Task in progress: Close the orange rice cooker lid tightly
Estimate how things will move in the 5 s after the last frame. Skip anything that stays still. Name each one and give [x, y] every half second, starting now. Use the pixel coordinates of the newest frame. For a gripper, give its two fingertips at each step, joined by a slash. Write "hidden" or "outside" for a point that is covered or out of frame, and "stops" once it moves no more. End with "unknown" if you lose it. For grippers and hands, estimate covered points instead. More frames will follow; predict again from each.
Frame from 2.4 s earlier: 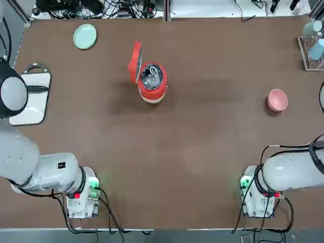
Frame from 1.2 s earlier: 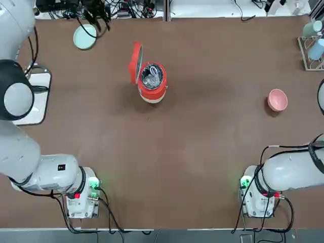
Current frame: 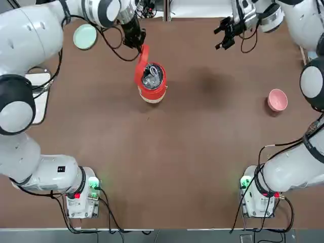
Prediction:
orange rice cooker lid: [141, 64] [147, 69] [151, 73] stops
left gripper: [139, 52]/[141, 52] [147, 62]/[149, 61] [153, 70]/[155, 70] [152, 70]/[155, 70] [146, 61]/[149, 60] [120, 31]/[131, 29] outside outside outside outside outside
right gripper: [214, 32]/[216, 48] [200, 49]/[201, 64] [185, 64]/[185, 78] [178, 73]/[177, 86] [176, 77]/[174, 88] [173, 77]/[171, 89] [171, 78]/[169, 90] [170, 78]/[167, 89] [170, 76]/[167, 87] stops

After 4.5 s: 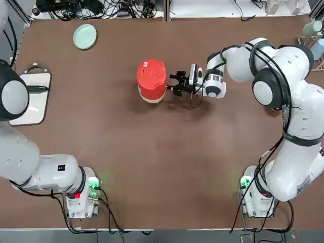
right gripper: [169, 76]/[166, 87] [169, 78]/[166, 85] [169, 78]/[166, 84] [169, 77]/[167, 84] [174, 70]/[171, 83] [181, 59]/[177, 74] [196, 40]/[196, 58] [211, 28]/[210, 47] [224, 7]/[221, 34] [228, 14]/[234, 27] [232, 21]/[247, 20]

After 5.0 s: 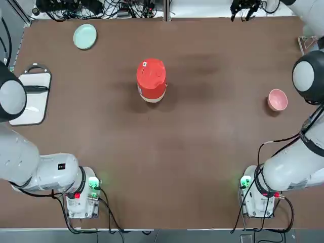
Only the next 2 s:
right gripper: [232, 21]/[247, 20] [248, 17]/[264, 15] [262, 14]/[279, 12] [267, 16]/[284, 13] [267, 15]/[286, 12]

